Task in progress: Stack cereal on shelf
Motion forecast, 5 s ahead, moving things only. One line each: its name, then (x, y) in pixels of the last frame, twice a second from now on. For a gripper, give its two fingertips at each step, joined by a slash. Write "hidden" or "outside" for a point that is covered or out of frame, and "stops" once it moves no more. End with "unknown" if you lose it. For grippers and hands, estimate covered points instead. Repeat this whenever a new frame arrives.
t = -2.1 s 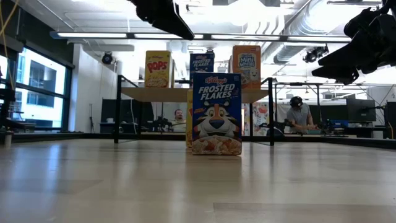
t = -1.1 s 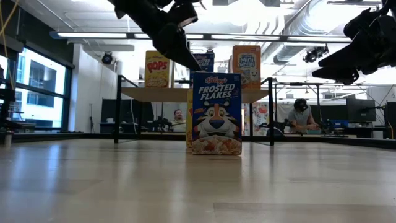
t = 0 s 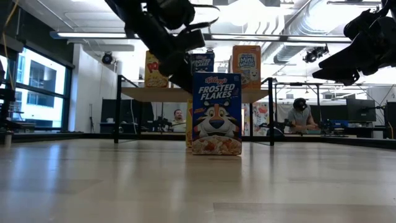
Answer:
yellow Corn Pops box: (204, 119) (204, 119) (201, 115) (198, 110) (185, 92) (169, 70) (153, 48) (151, 50) (152, 57) (153, 64) (154, 65)
robot's left gripper: (202, 92)/(201, 95) (201, 100)/(200, 103) (199, 101)/(198, 103) (195, 100)/(193, 101) (176, 78)/(174, 77) (156, 44)/(152, 43) (149, 31)/(147, 32) (151, 44)/(148, 44) (152, 52)/(150, 52) stops

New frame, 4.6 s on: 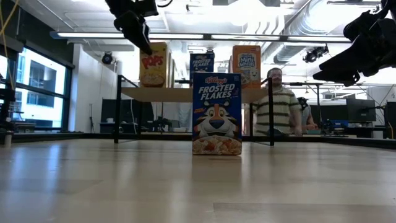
robot's left gripper: (153, 55)/(150, 54) (153, 54)/(150, 54) (153, 54)/(151, 54) (153, 55)/(150, 55) (153, 52)/(150, 53) (151, 42)/(149, 43) (151, 29)/(149, 30) (155, 17)/(152, 12) (156, 9)/outside (163, 28)/(159, 19) (163, 32)/(161, 23)

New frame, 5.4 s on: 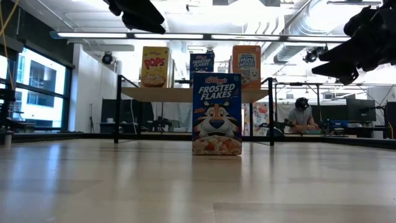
robot's left gripper: (165, 33)/(163, 24) (164, 33)/(164, 24) (165, 33)/(164, 24) (169, 16)/(169, 5) (158, 6)/outside (150, 2)/outside (148, 4)/outside stops
robot's right gripper: (318, 60)/(312, 72) (327, 46)/(314, 60) (333, 33)/(315, 53) (328, 16)/(313, 43) outside/(299, 24) outside/(286, 20) (287, 10)/(278, 34) (287, 6)/(278, 31) (288, 3)/(279, 29) outside/(261, 17) (236, 18)/(229, 36)

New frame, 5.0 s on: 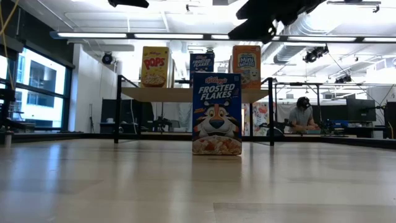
blue Frosted Flakes box: (217, 114) (217, 114) (217, 114) (216, 113) (216, 113) (216, 112) (209, 97) (197, 62) (194, 45) (199, 55) (200, 62)
robot's left gripper: (148, 6)/outside (148, 6)/outside (148, 6)/outside (148, 6)/outside (148, 6)/outside (148, 6)/outside (148, 6)/outside (148, 6)/outside (148, 7)/outside (145, 17)/(145, 9) (145, 17)/(145, 9)
robot's right gripper: (236, 18)/(229, 36) (223, 52)/(220, 63) (221, 74)/(219, 82) (221, 83)/(221, 89) (223, 84)/(222, 89) (222, 83)/(221, 88) (219, 79)/(219, 84) (201, 33)/(202, 38) (199, 19)/(201, 24) (206, 32)/(207, 36) (203, 46)/(205, 48)

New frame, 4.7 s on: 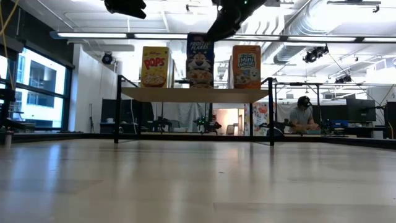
blue Frosted Flakes box: (200, 58) (201, 64) (202, 66) stops
robot's right gripper: (204, 39)/(206, 42) (205, 47)/(207, 49) (205, 49)/(207, 51) (205, 50)/(207, 52) (205, 50)/(207, 52) (204, 48)/(206, 51) (204, 50)/(206, 53) (204, 54)/(207, 56) (207, 45)/(210, 47) (207, 33)/(210, 37) (204, 39)/(210, 42)

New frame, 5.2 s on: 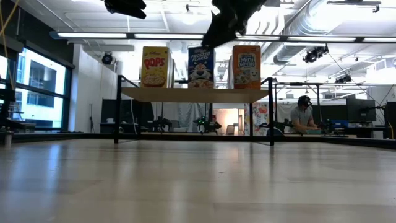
robot's right gripper: (202, 45)/(209, 47) (201, 56)/(209, 57) (201, 56)/(210, 57) (199, 53)/(208, 55) (207, 17)/(210, 23) outside/(262, 4) (305, 14)/(296, 24) (308, 45)/(299, 53) (305, 67)/(300, 75) (299, 70)/(301, 79) (300, 69)/(300, 79)

